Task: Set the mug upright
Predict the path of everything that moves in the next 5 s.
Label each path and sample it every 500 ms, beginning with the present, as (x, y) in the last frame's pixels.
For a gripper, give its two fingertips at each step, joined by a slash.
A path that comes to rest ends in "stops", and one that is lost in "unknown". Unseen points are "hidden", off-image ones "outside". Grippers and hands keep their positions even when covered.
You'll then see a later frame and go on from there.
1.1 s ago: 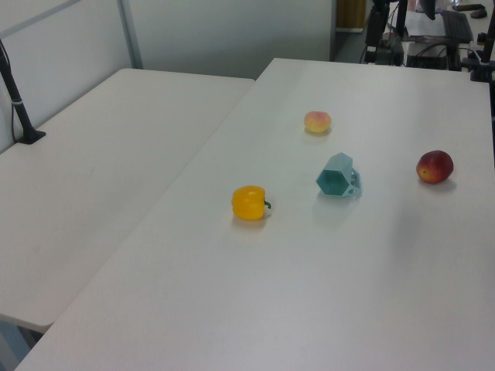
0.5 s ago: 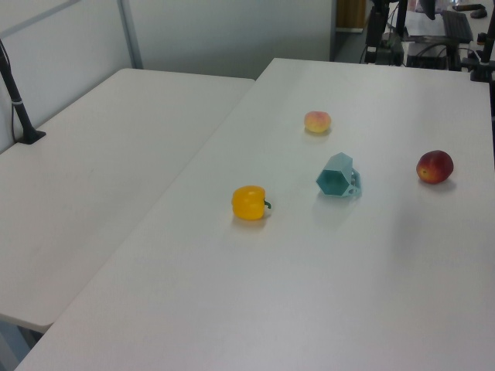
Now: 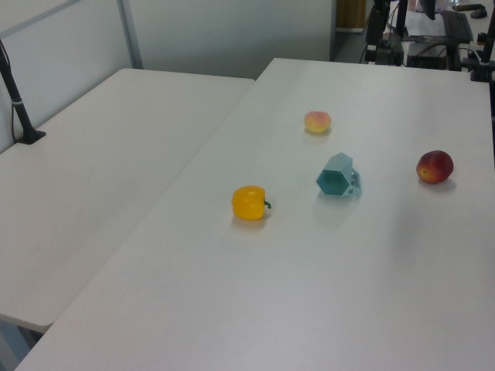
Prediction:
teal hexagonal mug: (338, 175) (338, 175) (338, 175) (338, 175) (338, 175) (338, 175) (339, 174) (343, 169) (347, 162) (345, 164) (345, 177)
gripper: (375, 47)/(368, 61) (372, 58)/(367, 72) (360, 92)/(356, 110) (344, 132)/(336, 158) (335, 150)/(324, 180) (335, 152)/(325, 182) (345, 149)/(337, 179) (349, 154)/(346, 165) (350, 151)/(349, 154) (341, 149)/(340, 151) (341, 171)/(341, 172)

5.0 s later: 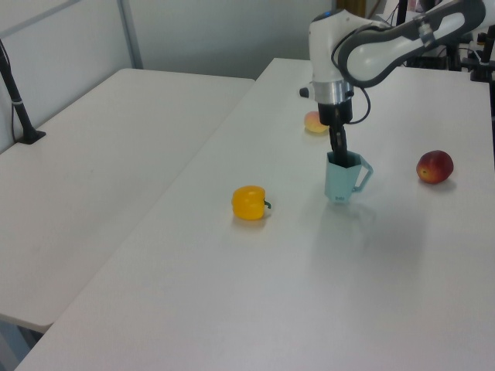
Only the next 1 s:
gripper: (340, 169)/(341, 171) (340, 177)/(340, 180) (336, 143)/(338, 157)

